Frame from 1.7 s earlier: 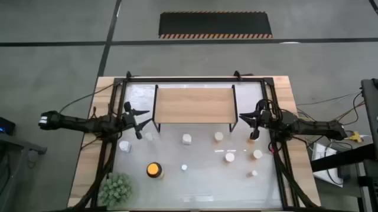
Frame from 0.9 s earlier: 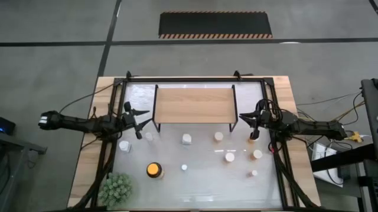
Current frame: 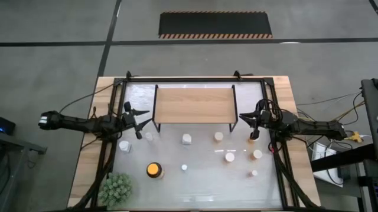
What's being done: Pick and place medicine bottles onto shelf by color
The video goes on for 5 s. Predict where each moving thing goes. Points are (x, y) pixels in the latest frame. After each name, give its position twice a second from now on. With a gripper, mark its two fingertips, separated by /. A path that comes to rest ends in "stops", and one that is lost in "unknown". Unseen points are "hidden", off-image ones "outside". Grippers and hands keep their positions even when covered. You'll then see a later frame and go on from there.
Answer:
robot's left gripper: (150, 112)/(153, 119) (150, 112)/(153, 119) (150, 111)/(152, 117) (138, 99)/(140, 105) (134, 94)/(135, 98) (147, 96)/(148, 101) (154, 121)/(157, 124) (162, 159)/(167, 163) (161, 169)/(166, 176) (150, 161)/(157, 174) (149, 162)/(156, 174)
robot's right gripper: (238, 117)/(238, 116) (238, 117)/(238, 116) (238, 117)/(238, 116) (238, 117)/(238, 116) (238, 116)/(238, 115) (242, 110)/(243, 109) (242, 111)/(242, 110) (240, 119)/(240, 118) (239, 124)/(239, 123) stops

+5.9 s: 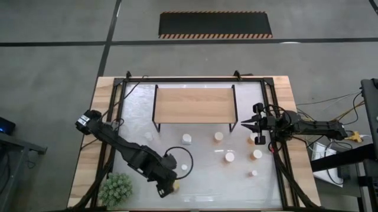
brown bottle with yellow cap: (169, 181) (187, 152) (183, 106) (178, 94) (175, 96) (175, 96) (173, 98) (173, 98) (172, 95) (171, 91) (170, 90)
robot's left gripper: (164, 175)/(168, 183) (176, 139)/(179, 147) (175, 96)/(177, 104) (171, 83)/(173, 91) (169, 88)/(172, 96) (168, 87)/(172, 96) (169, 84)/(173, 95) (177, 105)/(179, 115) (173, 104)/(173, 105) (171, 102)/(171, 102) (177, 79)/(177, 79)

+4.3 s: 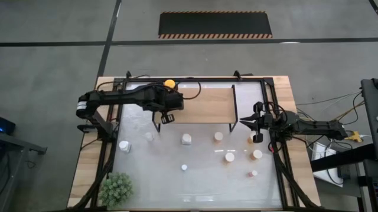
robot's left gripper: (167, 101)/(167, 102) (180, 86)/(180, 86) (174, 81)/(174, 81) (170, 83)/(170, 84) (166, 82)/(166, 82) (169, 82)/(169, 82) (166, 82)/(166, 82) (173, 84)/(173, 84) (183, 138)/(183, 138) (178, 141)/(178, 141) (177, 140)/(177, 140)
robot's right gripper: (238, 122)/(238, 121) (237, 122)/(237, 121) (237, 122)/(237, 121) (237, 122)/(237, 121) (237, 122)/(237, 121) (237, 123)/(237, 122) (237, 123)/(237, 122) (238, 122)/(238, 121) (244, 118)/(244, 116) (247, 121)/(247, 120) (239, 134)/(239, 133)

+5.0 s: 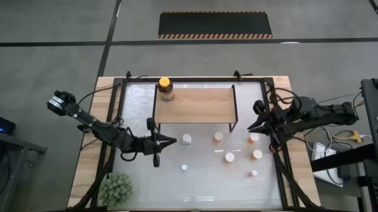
amber pill bottle with white cap: (229, 158) (229, 158) (229, 158) (229, 158) (229, 158) (229, 158) (229, 158) (229, 158) hidden hidden (220, 155)
robot's right gripper: (239, 134)/(239, 133) (237, 150)/(237, 149) (240, 158)/(240, 157) (238, 155)/(237, 154) (235, 158)/(235, 158) (234, 165)/(234, 153) (229, 165)/(230, 151) (228, 165)/(229, 152) (229, 164)/(229, 153) (229, 163)/(229, 156) (225, 170)/(225, 162)

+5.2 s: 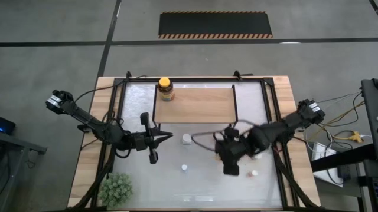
amber pill bottle with white cap: (220, 155) (210, 104) (206, 90) stops
robot's left gripper: (173, 135)/(173, 135) (171, 132)/(171, 132) (171, 132)/(171, 132) (170, 132)/(170, 132) (170, 132)/(171, 132) (178, 140)/(178, 140) (177, 145)/(179, 155) (179, 143)/(183, 153) (180, 136)/(185, 145) (185, 140)/(189, 149) (187, 138)/(191, 147)
robot's right gripper: (220, 158)/(221, 149) (208, 104)/(210, 97) (204, 93)/(207, 87) (203, 94)/(206, 87) (204, 90)/(209, 82) (215, 125)/(216, 114) (226, 153)/(223, 142) (227, 159)/(224, 149) stops

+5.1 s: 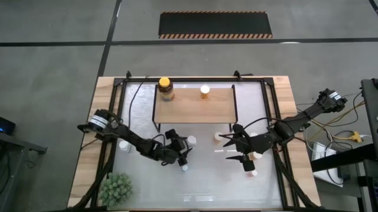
white square medicine bottle: (191, 141) (192, 142) (193, 147) (195, 152) (196, 153) (197, 152) (197, 147) (192, 125) (187, 108) stops
robot's left gripper: (188, 138)/(192, 147) (189, 141)/(191, 145) (192, 145)/(193, 150) (193, 150)/(195, 156) (196, 151)/(197, 157) (196, 150)/(197, 156) (192, 147)/(194, 157) (179, 133)/(180, 144) (173, 128)/(175, 139) stops
robot's right gripper: (226, 158)/(224, 148) (226, 158)/(224, 148) (212, 158)/(211, 148) (198, 161)/(198, 147) (196, 158)/(197, 144) (196, 156)/(196, 147) (197, 154)/(197, 146) (188, 128)/(188, 121) (185, 109)/(186, 103) (185, 108)/(186, 101) (188, 110)/(190, 99)

